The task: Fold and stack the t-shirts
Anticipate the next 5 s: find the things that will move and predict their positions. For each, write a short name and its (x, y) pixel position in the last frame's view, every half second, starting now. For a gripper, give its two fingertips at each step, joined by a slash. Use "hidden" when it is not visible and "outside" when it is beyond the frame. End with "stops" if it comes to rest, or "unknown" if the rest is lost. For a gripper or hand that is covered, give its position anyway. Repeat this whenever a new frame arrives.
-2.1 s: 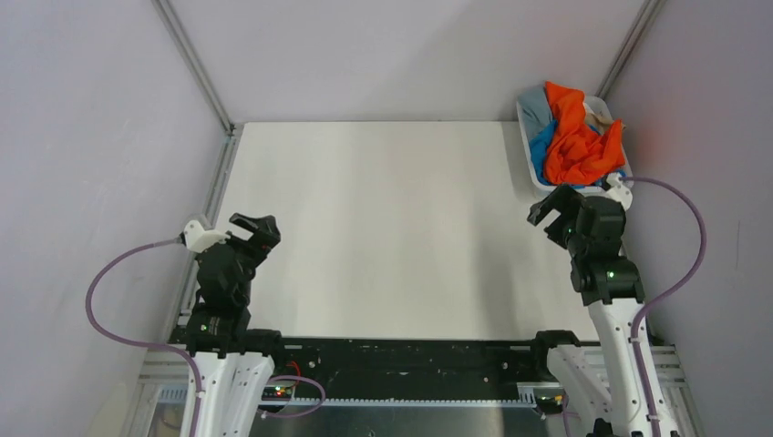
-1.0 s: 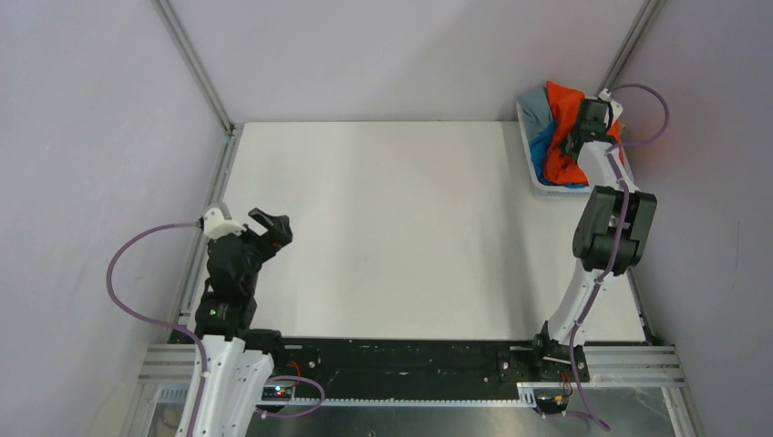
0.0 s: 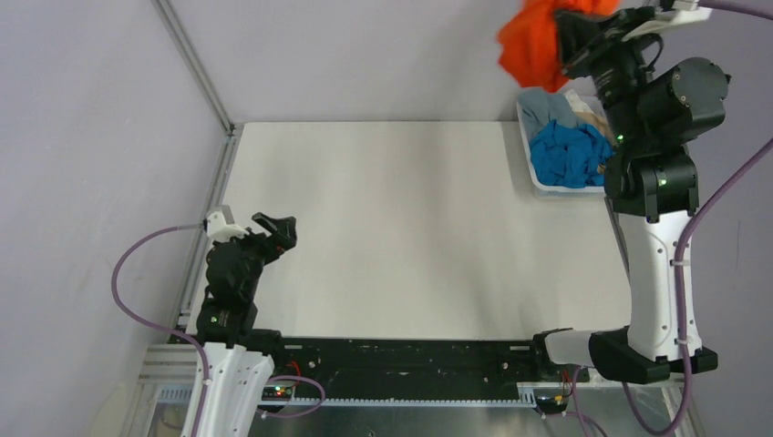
orange t-shirt: (545, 37) (464, 164) (414, 241) (414, 241) (414, 241) (414, 241) (414, 241) (406, 229) (391, 206) (422, 228) (426, 245)
robot's left gripper: (265, 233)/(291, 217) (272, 234)/(296, 218) (296, 239)/(321, 221) (311, 246)/(339, 231) (336, 244)/(338, 243) (330, 248)/(330, 248) (331, 247)/(331, 247) (321, 222)/(321, 222) (238, 177)/(238, 177) (230, 148)/(230, 148) (285, 217)/(312, 200)
robot's right gripper: (565, 8)/(565, 8) (433, 146)/(434, 145) (435, 203)/(467, 202) (455, 203)/(487, 207) (457, 209)/(487, 214) (440, 207)/(465, 209) (455, 216)/(455, 216) (472, 189)/(472, 189) (543, 154)/(543, 154) (564, 112)/(564, 112) (466, 167)/(493, 177)

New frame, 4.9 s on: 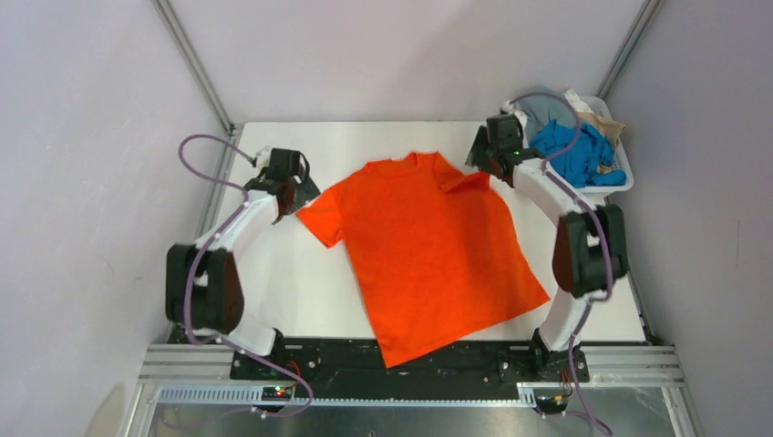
orange t-shirt: (426, 247) (423, 226) (422, 217) (415, 227) (398, 242) stops
robot's left gripper: (283, 212)/(310, 195) (312, 184)/(340, 168) (339, 200)/(365, 187) (335, 254)/(362, 239) (354, 299)/(385, 289) (338, 179)/(369, 172) (346, 189)/(371, 188) (343, 191)/(361, 190) (335, 183)/(335, 183) (283, 129)/(311, 120) (299, 167)/(333, 158)
robot's right gripper: (472, 159)/(492, 166) (454, 167)/(485, 177) (436, 236)/(466, 244) (434, 224)/(461, 235) (426, 194)/(454, 200) (434, 246)/(464, 251) (433, 247)/(463, 253) (434, 244)/(463, 251) (438, 242)/(467, 249) (441, 240)/(471, 248) (457, 238)/(488, 247)

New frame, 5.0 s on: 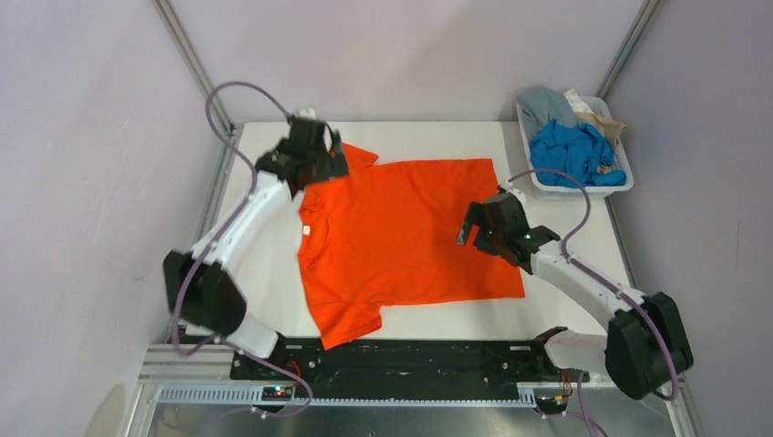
orange t-shirt: (395, 238) (395, 238) (395, 238) (395, 238) (397, 236) (398, 230) (398, 219) (397, 210) (397, 211) (397, 212) (396, 235)
robot's left gripper: (305, 177)/(339, 168) (329, 297)/(362, 302) (331, 332)/(352, 338) (340, 336)/(340, 336) (346, 326)/(346, 326) (350, 296)/(350, 296) (336, 244)/(336, 244) (324, 216)/(334, 216) (311, 190)/(345, 186) (329, 238)/(360, 233) (323, 270)/(354, 262)
robot's right gripper: (460, 236)/(491, 246) (493, 256)/(524, 273) (495, 262)/(525, 279) (500, 265)/(528, 283) (503, 286)/(516, 296) (505, 287)/(505, 287) (495, 239)/(495, 239) (489, 217)/(490, 217) (479, 196)/(507, 212) (459, 215)/(488, 227) (460, 254)/(490, 265)

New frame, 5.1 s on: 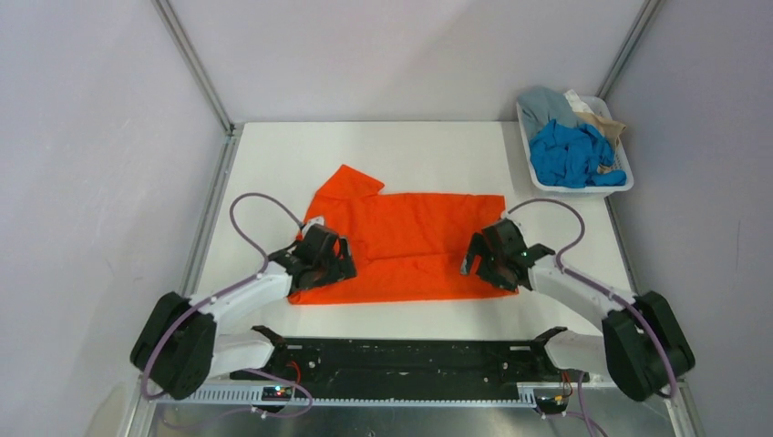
orange t-shirt: (395, 244) (397, 256) (397, 256) (397, 256) (398, 256) (399, 257) (399, 257) (400, 258) (401, 259) (402, 260) (403, 265)
robot's left gripper: (323, 281)/(354, 272) (319, 240)/(352, 228) (323, 169)/(352, 159) (334, 178)/(360, 168) (344, 180)/(368, 172) (354, 185)/(354, 185) (351, 187)/(351, 187) (351, 194)/(351, 194) (349, 196)/(349, 196) (346, 200)/(346, 200) (341, 215)/(341, 215)
robot's right gripper: (463, 271)/(493, 283) (485, 254)/(512, 273) (486, 239)/(514, 257) (483, 240)/(511, 257) (484, 240)/(512, 257) (485, 241)/(514, 257) (483, 207)/(513, 221) (487, 190)/(514, 203) (493, 202)/(514, 211) (504, 211)/(504, 211) (498, 210)/(498, 210)

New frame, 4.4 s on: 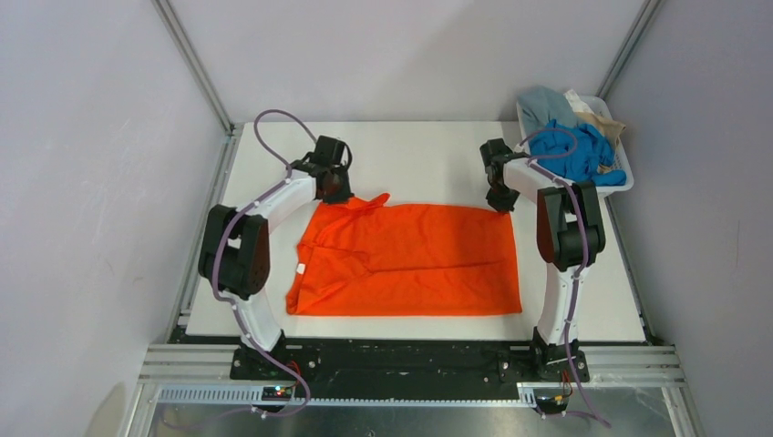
orange t-shirt: (402, 260) (403, 264) (404, 269) (405, 274) (406, 275) (406, 275) (405, 271) (403, 251) (402, 229) stops
robot's left gripper: (347, 200)/(347, 200) (342, 209)/(342, 209) (330, 239)/(330, 239) (322, 258)/(322, 258) (311, 288)/(332, 278) (311, 263)/(340, 249) (335, 265)/(363, 252) (346, 212)/(369, 195) (388, 154)/(401, 133) (404, 143)/(415, 122) (380, 200)/(404, 193)
robot's right gripper: (503, 211)/(506, 212) (499, 209)/(499, 209) (505, 222)/(505, 222) (509, 232)/(509, 232) (506, 239)/(526, 246) (478, 237)/(511, 249) (464, 246)/(492, 256) (467, 246)/(495, 258) (404, 305)/(428, 304) (406, 299)/(434, 297) (427, 310)/(454, 309)

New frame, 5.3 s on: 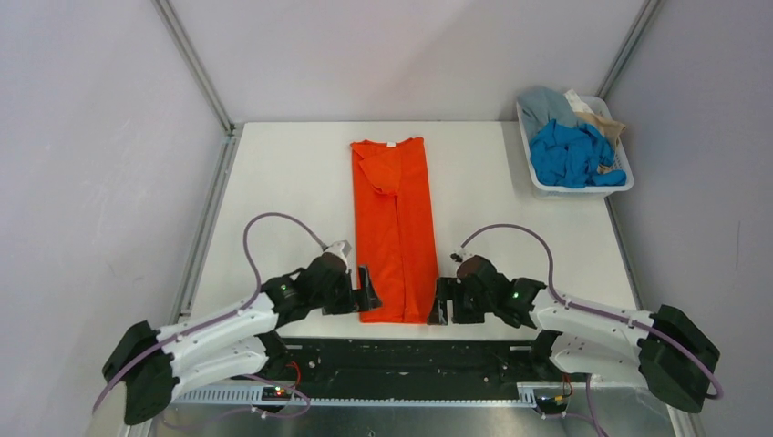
orange t-shirt: (396, 232) (396, 232) (396, 226) (394, 206) (391, 195) (390, 189) (390, 188) (390, 191) (391, 204) (387, 219) (385, 225)
robot's left gripper: (351, 305)/(380, 302) (362, 315)/(374, 312) (371, 312)/(371, 312) (372, 249)/(372, 249) (362, 211)/(362, 211) (361, 198)/(367, 195) (346, 206)/(372, 193) (365, 229)/(389, 218) (360, 249)/(384, 238) (342, 277)/(368, 269) (340, 282)/(353, 277)
robot's right gripper: (428, 321)/(451, 320) (429, 319)/(441, 320) (433, 317)/(433, 317) (418, 249)/(418, 249) (418, 206)/(418, 206) (413, 191)/(413, 191) (403, 193)/(429, 197) (393, 220)/(416, 229) (398, 243)/(420, 251) (411, 277)/(438, 281) (415, 278)/(431, 281)

